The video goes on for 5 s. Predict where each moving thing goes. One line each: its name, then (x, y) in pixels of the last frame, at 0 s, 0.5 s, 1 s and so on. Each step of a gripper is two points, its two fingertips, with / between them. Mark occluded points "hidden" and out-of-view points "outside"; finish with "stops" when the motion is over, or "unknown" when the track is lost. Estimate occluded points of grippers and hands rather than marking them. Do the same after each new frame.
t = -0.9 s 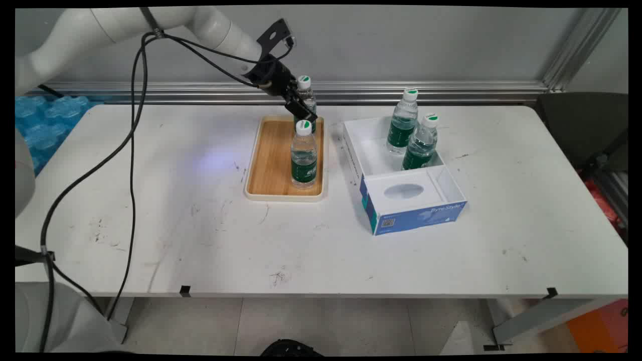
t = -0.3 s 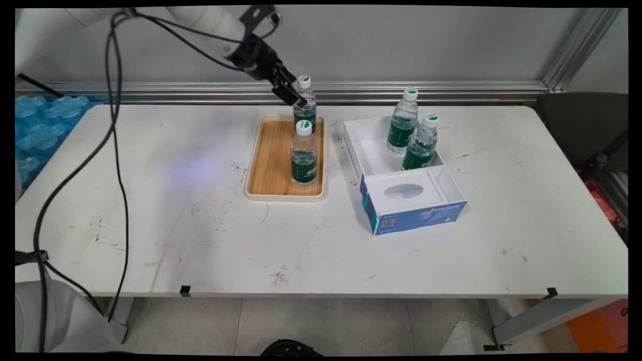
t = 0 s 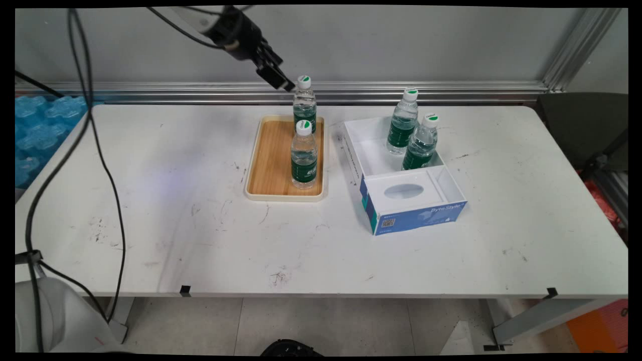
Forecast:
water bottle with green label: (421, 145) (421, 145) (421, 145) (421, 145) (421, 145) (421, 145) (422, 145) (422, 144) (421, 127) (416, 101) (402, 72)
robot gripper: (288, 90)/(293, 83) (277, 76)/(283, 69) (302, 79)/(307, 72) (352, 109)/(356, 99) (392, 135)/(395, 123) (421, 150)/(422, 136) (431, 156)/(429, 140) (435, 156)/(432, 141) (433, 137)/(430, 124) (429, 112)/(426, 99) (414, 81)/(412, 69)

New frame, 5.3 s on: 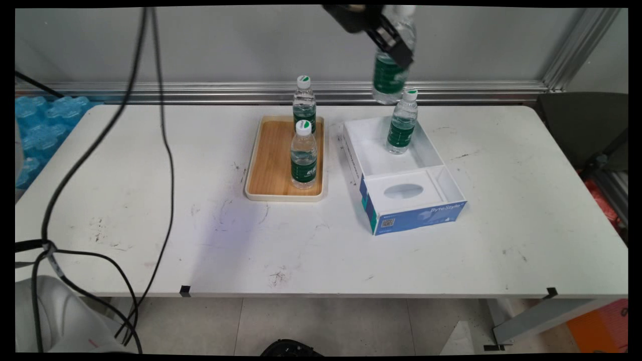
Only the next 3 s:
water bottle with green label: (394, 56) (335, 35) (293, 41) (274, 59) (265, 77) (270, 92) (272, 104)
robot gripper: (406, 65)/(405, 53) (346, 41)/(347, 30) (304, 47)/(306, 37) (285, 67)/(287, 57) (275, 86)/(277, 76) (280, 100)/(282, 91) (281, 112)/(283, 103)

